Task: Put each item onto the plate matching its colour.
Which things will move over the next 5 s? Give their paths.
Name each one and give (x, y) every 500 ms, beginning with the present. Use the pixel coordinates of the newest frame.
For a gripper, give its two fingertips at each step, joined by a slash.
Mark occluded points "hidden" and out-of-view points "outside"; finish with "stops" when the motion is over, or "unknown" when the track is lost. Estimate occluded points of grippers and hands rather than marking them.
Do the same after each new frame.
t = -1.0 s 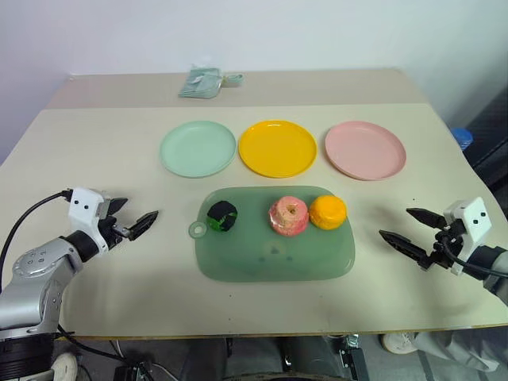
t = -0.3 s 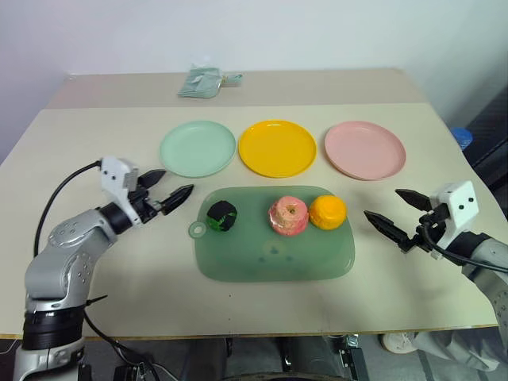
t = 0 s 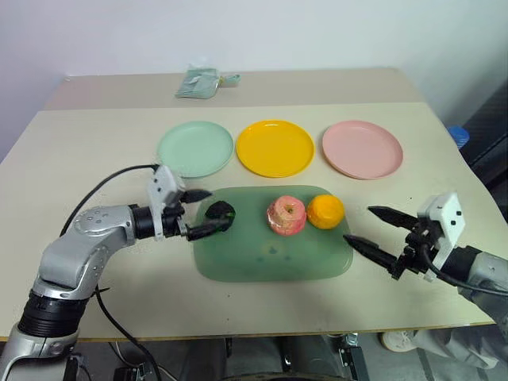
black and green ball: (220, 216) (228, 214) (233, 213) (235, 217) (198, 154) (199, 133) (197, 136) (194, 137) (187, 138) (194, 138) (194, 138)
pinkish red apple: (286, 215) (288, 216) (288, 216) (287, 216) (290, 216) (288, 214) (290, 214) (289, 204) (360, 156) (387, 148) (385, 154)
left gripper: (213, 194)/(231, 221) (215, 214)/(225, 233) (203, 193)/(220, 220) (229, 203)/(243, 229) (193, 144)/(211, 151) (188, 133)/(202, 141) (206, 189)/(221, 220) (221, 208)/(234, 243) (240, 221)/(252, 259) (225, 225)/(239, 260) (225, 218)/(238, 253)
right gripper: (367, 208)/(343, 236) (328, 217)/(307, 251) (319, 216)/(299, 252) (315, 215)/(294, 249) (314, 213)/(292, 247) (314, 194)/(290, 225) (297, 190)/(273, 217) (295, 185)/(275, 205) (364, 139)/(341, 145) (328, 184)/(307, 212) (321, 184)/(308, 200)

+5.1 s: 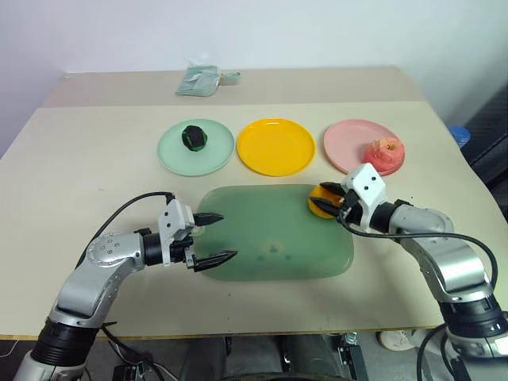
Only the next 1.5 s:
yellow-orange fruit: (326, 202) (319, 183) (309, 164) (293, 134)
left gripper: (225, 217)/(238, 252) (219, 211)/(234, 245) (216, 207)/(232, 240) (207, 198)/(226, 229)
right gripper: (319, 183)/(309, 198) (317, 165)/(303, 181) (314, 153)/(295, 170) (300, 134)/(280, 147)

